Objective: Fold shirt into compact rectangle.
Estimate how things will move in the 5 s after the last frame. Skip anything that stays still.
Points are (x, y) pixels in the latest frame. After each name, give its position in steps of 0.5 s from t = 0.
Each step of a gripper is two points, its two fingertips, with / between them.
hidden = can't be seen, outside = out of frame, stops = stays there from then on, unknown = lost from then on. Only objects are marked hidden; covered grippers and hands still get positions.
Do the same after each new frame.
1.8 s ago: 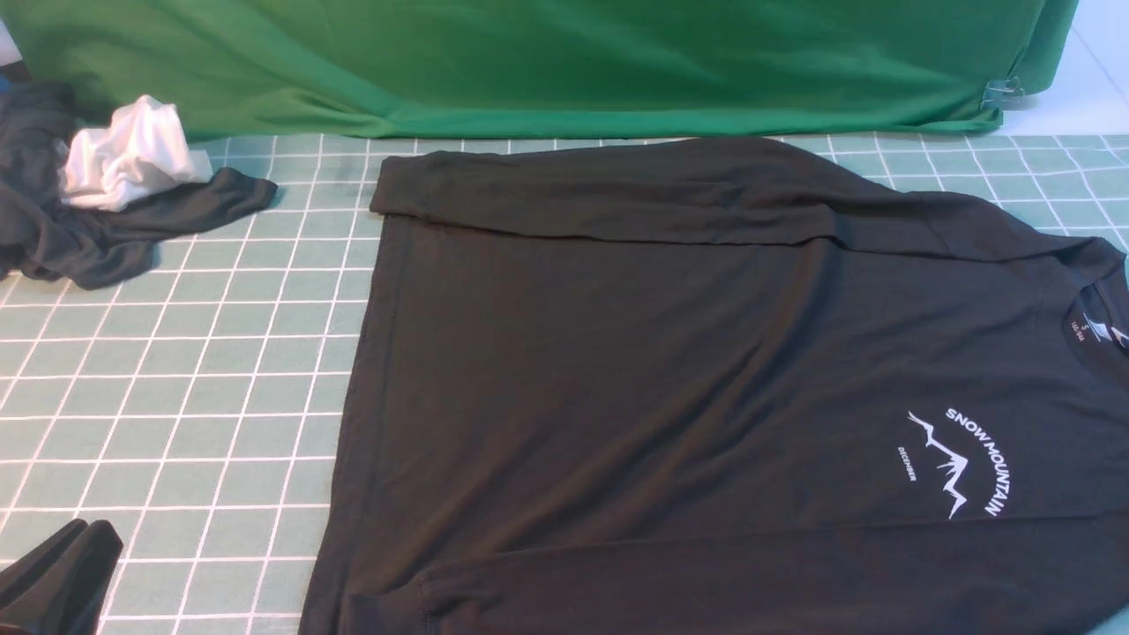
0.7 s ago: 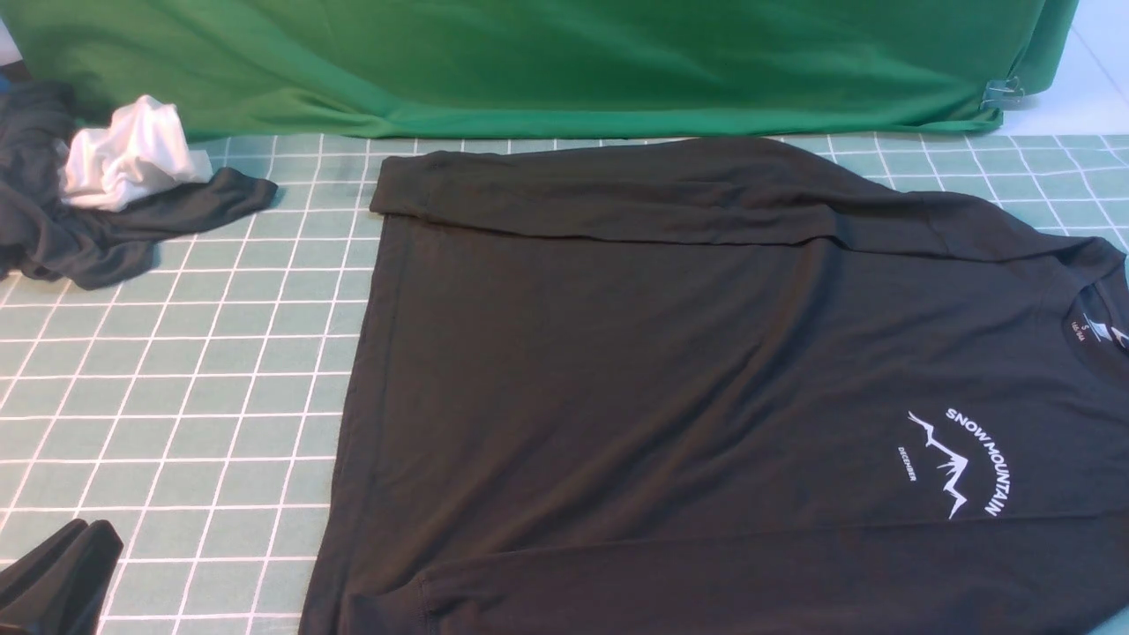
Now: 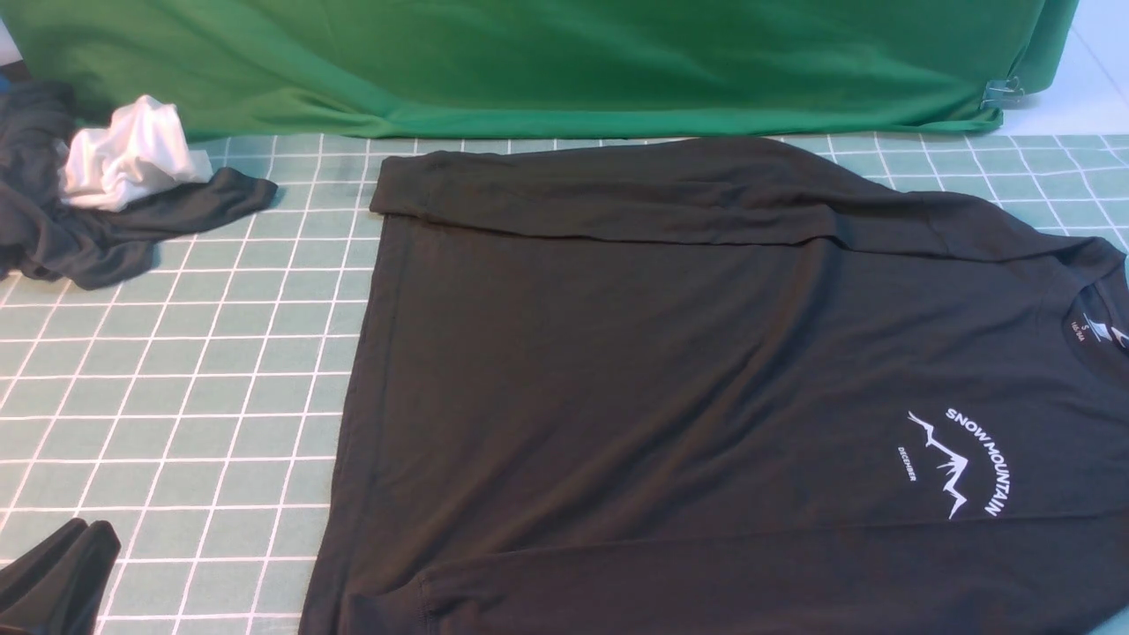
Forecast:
robot's left gripper: (87, 539)/(94, 540) (137, 529)/(138, 526) (4, 448)/(4, 445) (216, 494)/(222, 493) (320, 622)/(327, 621) (343, 622)/(393, 622) (355, 613)/(407, 612) (370, 590)/(390, 590) (377, 611)/(379, 611) (352, 622)/(363, 622) (345, 632)/(401, 628)

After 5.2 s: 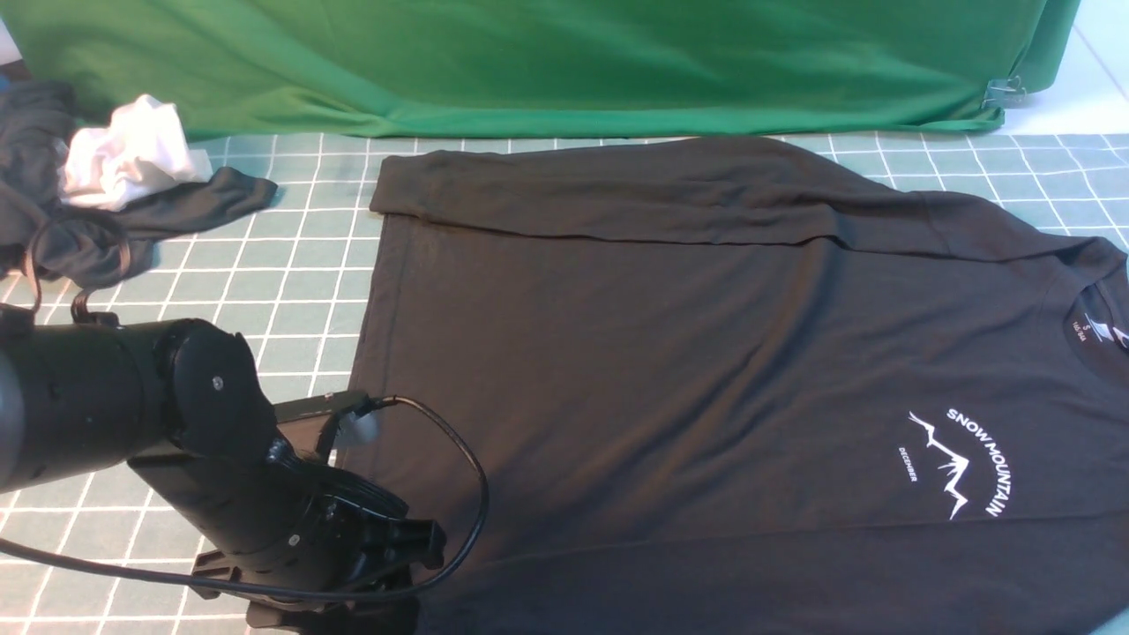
black long-sleeve shirt: (727, 406) (727, 406) (719, 398) (713, 390) (713, 390) (713, 390) (711, 387) (707, 382) (709, 390) stops
robot's left gripper: (355, 627)/(409, 622) (384, 612)/(386, 612) (414, 297)/(416, 297) (427, 289)/(432, 288) (364, 155)/(405, 136) (361, 219)/(395, 199) (381, 196)/(405, 181) (391, 122)/(394, 121) (369, 128)/(372, 127) (353, 206)/(377, 197) (364, 197)/(372, 194)

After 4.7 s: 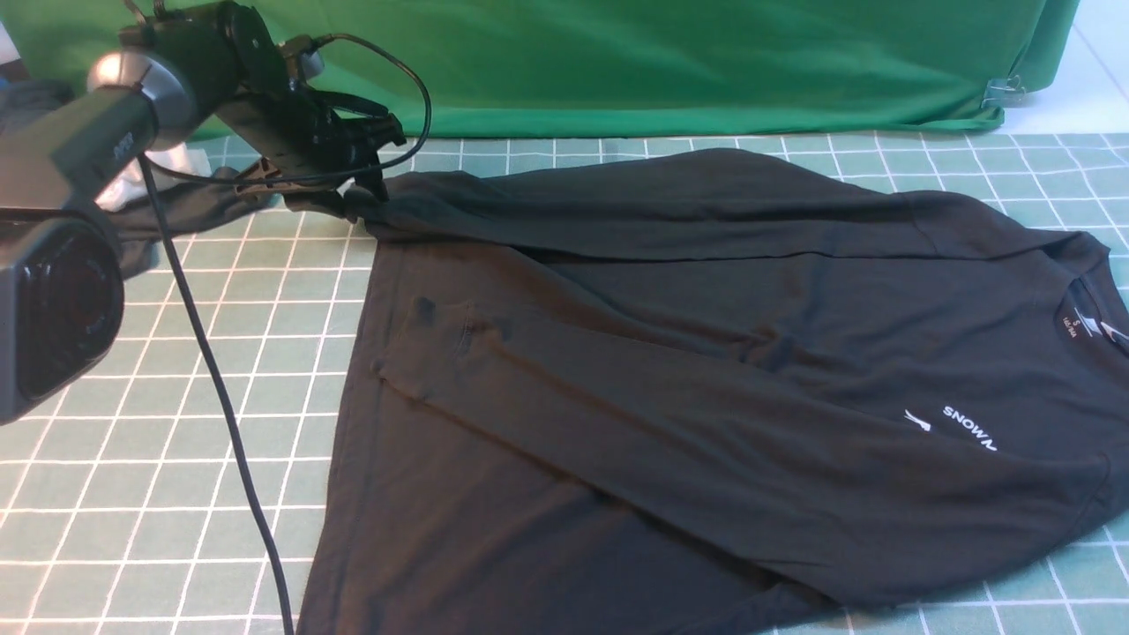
robot's left gripper: (348, 202)/(381, 190) (380, 168)/(381, 167) (388, 77)/(390, 76) (380, 310)/(382, 309) (361, 495)/(389, 487) (280, 583)/(355, 569) outside outside outside outside outside
robot's right gripper: outside outside outside outside outside outside outside outside outside outside (1035, 491)/(1082, 467)

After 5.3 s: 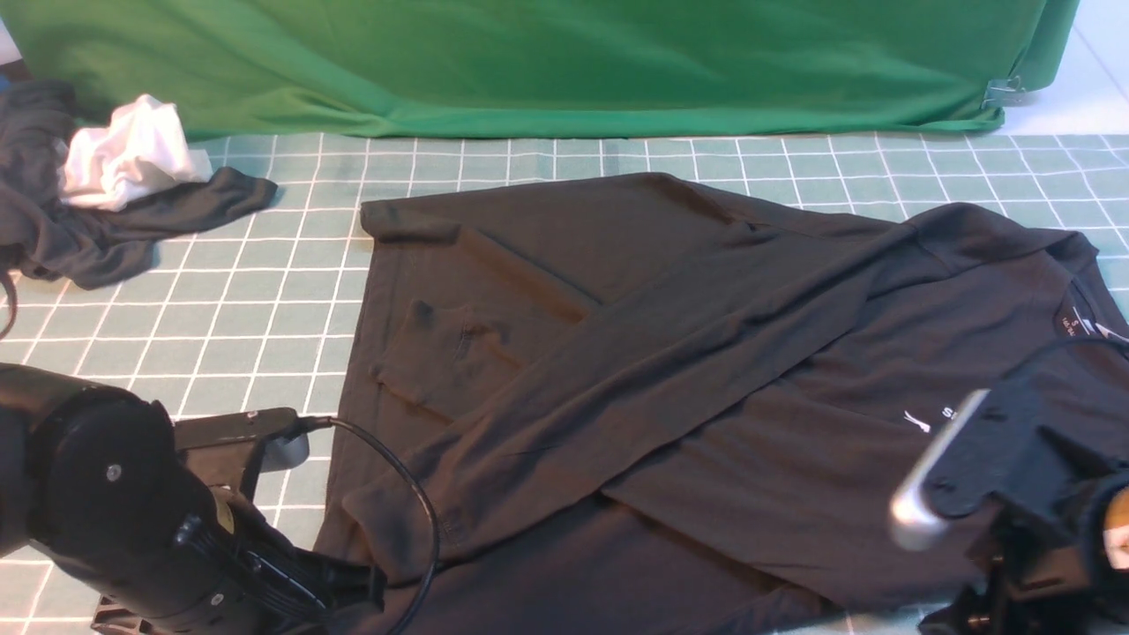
black long-sleeve shirt: (713, 406) (713, 406) (715, 412) (735, 461) (737, 479) (737, 457) (735, 441) (734, 430) stops
robot's left gripper: outside outside outside outside outside (350, 515)/(352, 514) (337, 358)/(338, 358) (384, 526)/(396, 525) (342, 571)/(404, 567) (375, 573)/(392, 572) (376, 473)/(378, 473)
robot's right gripper: (942, 630)/(981, 566) (918, 626)/(940, 558) (907, 584)/(910, 575) outside outside (969, 498)/(976, 493) (881, 408)/(887, 404) (891, 412)/(897, 407) stops

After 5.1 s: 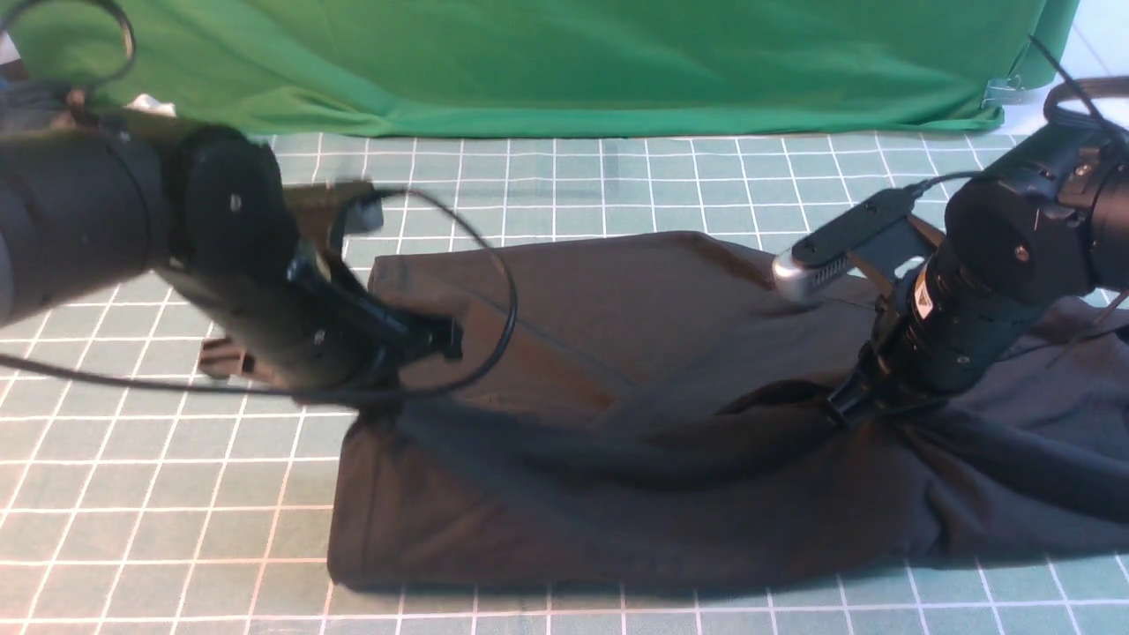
black long-sleeve shirt: (734, 423) (727, 381) (731, 357) (734, 343) (734, 343) (734, 344) (734, 344) (735, 343) (738, 339) stops
robot's left gripper: (386, 404)/(387, 404) (340, 263)/(342, 263) (357, 251)/(358, 251) (379, 232)/(381, 231) (349, 195)/(377, 183) (297, 93)/(354, 75) (304, 96)/(361, 78) stops
robot's right gripper: (888, 401)/(894, 396) (871, 310)/(878, 306) (829, 264)/(835, 261) (813, 258)/(828, 252) (832, 189)/(877, 160) (1124, 215)/(1127, 214) (1114, 391)/outside outside outside outside outside

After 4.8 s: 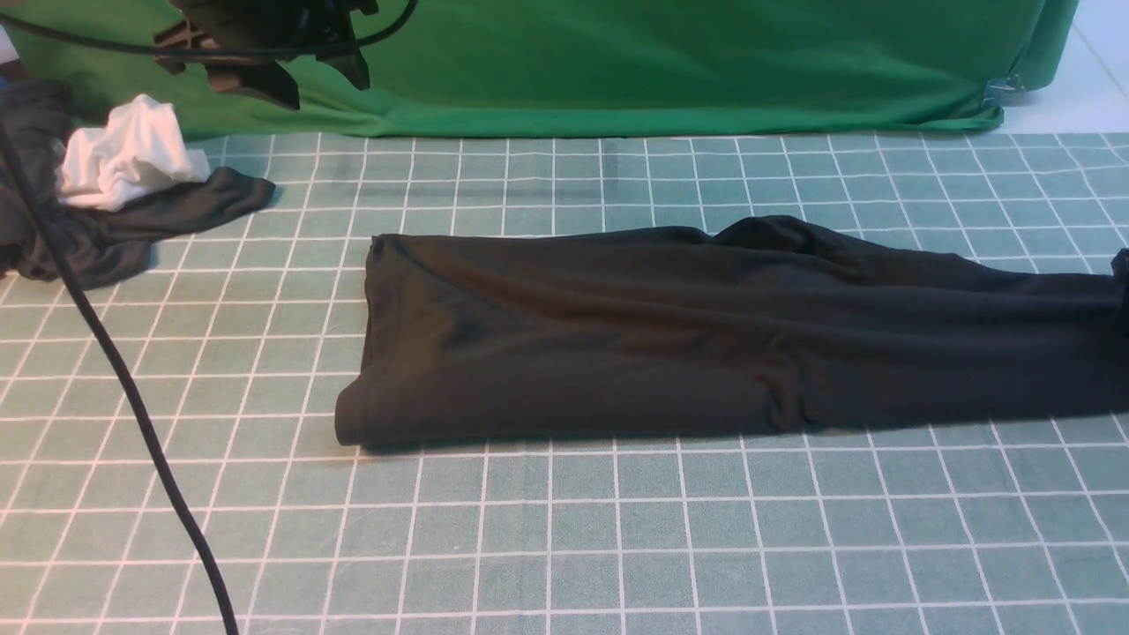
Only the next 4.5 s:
black long-sleeve shirt: (741, 335) (741, 335) (761, 342) (773, 346) (777, 369) (793, 431) (809, 472) (810, 472) (804, 471) (799, 470)
robot's left gripper: (303, 93)/(360, 78) (298, 121)/(354, 107) (341, 301)/(360, 297) (351, 405)/(419, 393) (422, 426)/(430, 424) (445, 557)/(448, 557) (438, 558)/(480, 556) (430, 349)/(506, 355) (365, 302)/(395, 297) (364, 284)/(370, 283)
robot's right gripper: outside outside outside outside outside outside outside outside outside (837, 246)/(843, 246)

